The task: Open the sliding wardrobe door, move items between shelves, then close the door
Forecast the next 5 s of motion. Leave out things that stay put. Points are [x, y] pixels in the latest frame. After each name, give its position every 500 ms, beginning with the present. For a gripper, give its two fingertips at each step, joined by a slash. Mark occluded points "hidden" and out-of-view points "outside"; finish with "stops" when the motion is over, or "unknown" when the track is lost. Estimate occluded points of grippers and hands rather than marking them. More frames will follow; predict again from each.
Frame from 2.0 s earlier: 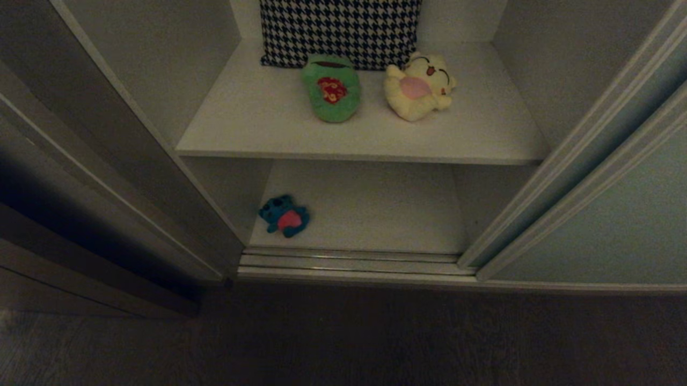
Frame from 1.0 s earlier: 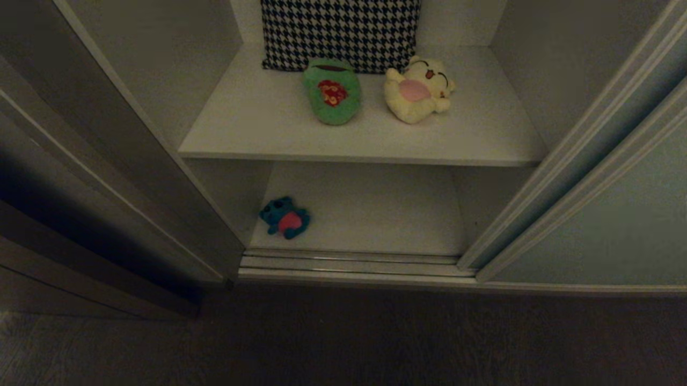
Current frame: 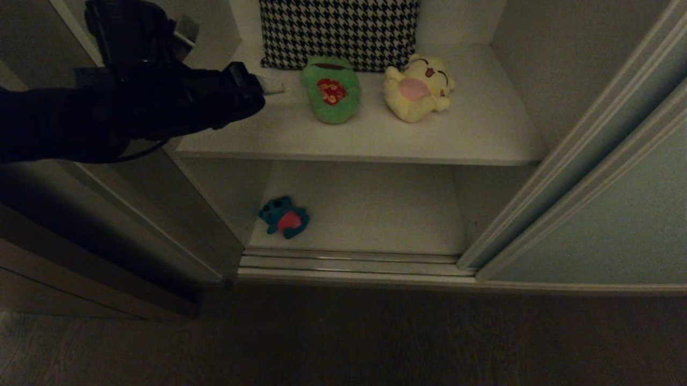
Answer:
left gripper: [288, 89]/[280, 91] [314, 89]/[286, 82] [336, 88]/[286, 84] [340, 95]/[291, 92] [338, 103]/[299, 98] [324, 99]/[310, 98] [317, 88]/[311, 89] [318, 84]/[306, 85] [327, 83]/[301, 83] [336, 82]/[295, 82] [339, 86]/[295, 85]

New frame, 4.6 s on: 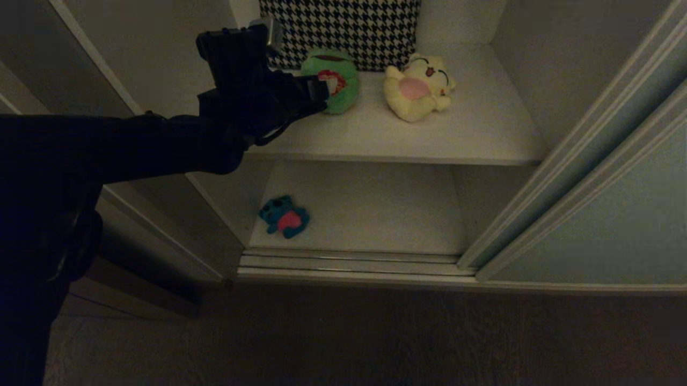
green frog plush toy: [330, 81] [330, 87] [330, 93] [330, 96] [329, 94] [326, 81] [308, 65] [232, 153] [149, 268] [106, 355] [104, 382]
left gripper: [338, 81]/[294, 81] [339, 87]/[296, 86] [341, 93]/[297, 90] [338, 96]/[302, 94] [329, 93]/[310, 93] [319, 78]/[305, 81] [299, 56]/[288, 66] [212, 149]/[202, 166] [117, 277]/[108, 300] outside outside

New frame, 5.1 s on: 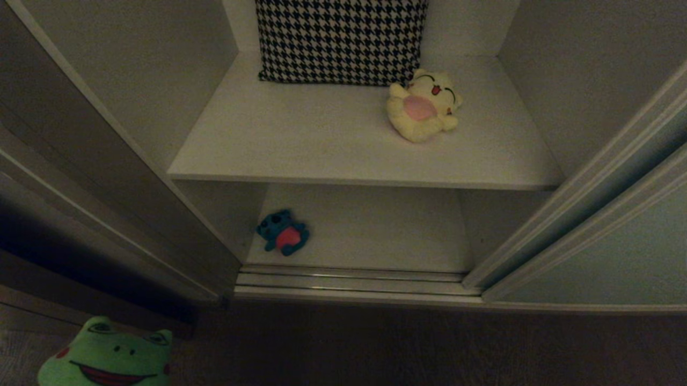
green frog plush toy: [103, 383] [103, 383] [103, 383] [103, 383] [104, 384] [104, 384] [104, 384] [104, 383] [103, 382] [115, 367] [178, 312]

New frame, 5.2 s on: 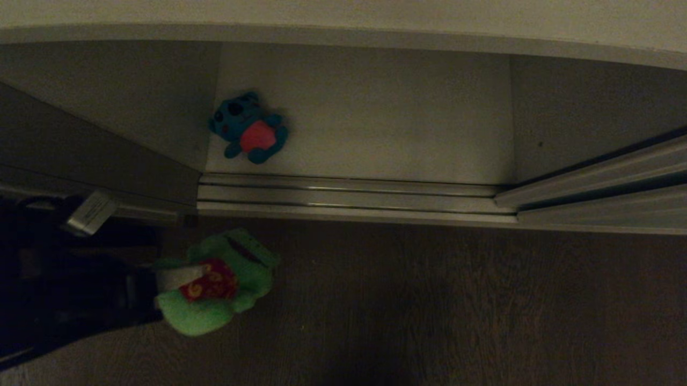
green frog plush toy: [215, 282] [283, 200] [304, 150] [320, 134] [329, 128] stops
left gripper: [208, 269]/[206, 286] [275, 188]/[270, 202] [298, 142]/[292, 152] [316, 130]/[307, 138] [325, 128]/[313, 134] [329, 127]/[302, 128] [330, 115]/[296, 119] [294, 113]/[263, 114] outside outside outside

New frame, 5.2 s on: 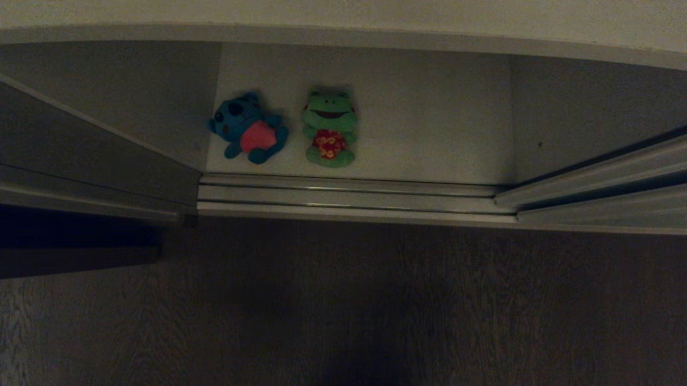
green frog plush toy: [330, 128] [330, 128] [330, 128] [330, 128] [331, 140] [334, 159] [336, 180] [336, 198] [337, 214] [338, 223] [338, 224]

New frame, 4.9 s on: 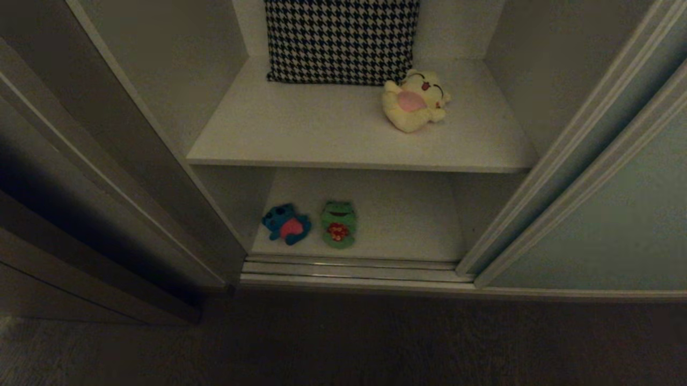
green frog plush toy: [338, 224] [338, 224] [351, 224] [377, 224] [391, 224] [393, 223] [393, 224] [395, 236] [397, 248] stops

